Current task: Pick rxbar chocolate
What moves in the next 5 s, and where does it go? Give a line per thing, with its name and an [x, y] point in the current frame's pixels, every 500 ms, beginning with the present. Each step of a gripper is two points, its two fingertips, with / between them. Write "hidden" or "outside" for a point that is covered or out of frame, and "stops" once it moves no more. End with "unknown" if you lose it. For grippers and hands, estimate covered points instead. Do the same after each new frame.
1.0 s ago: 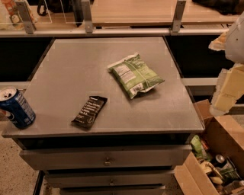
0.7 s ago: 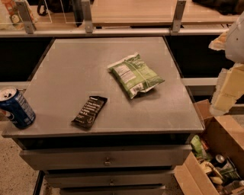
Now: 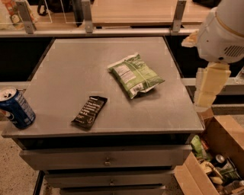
robot gripper: [182, 45]/[199, 110] [160, 51]/[187, 113] [141, 61]/[178, 115] [129, 64]/[170, 115] [116, 67]/[162, 114] [102, 72]/[153, 113] [85, 80]/[138, 109] [74, 90]/[127, 111] [67, 99]/[121, 115] [72, 108]/[111, 119] [74, 112]/[101, 120]

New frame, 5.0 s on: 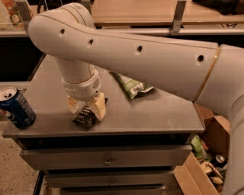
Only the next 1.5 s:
black rxbar chocolate bar: [90, 112] [97, 112] [100, 106] [97, 94]
robot gripper: [74, 112]/[101, 120] [83, 115]/[103, 120] [86, 109]/[105, 115] [82, 95]/[104, 103]

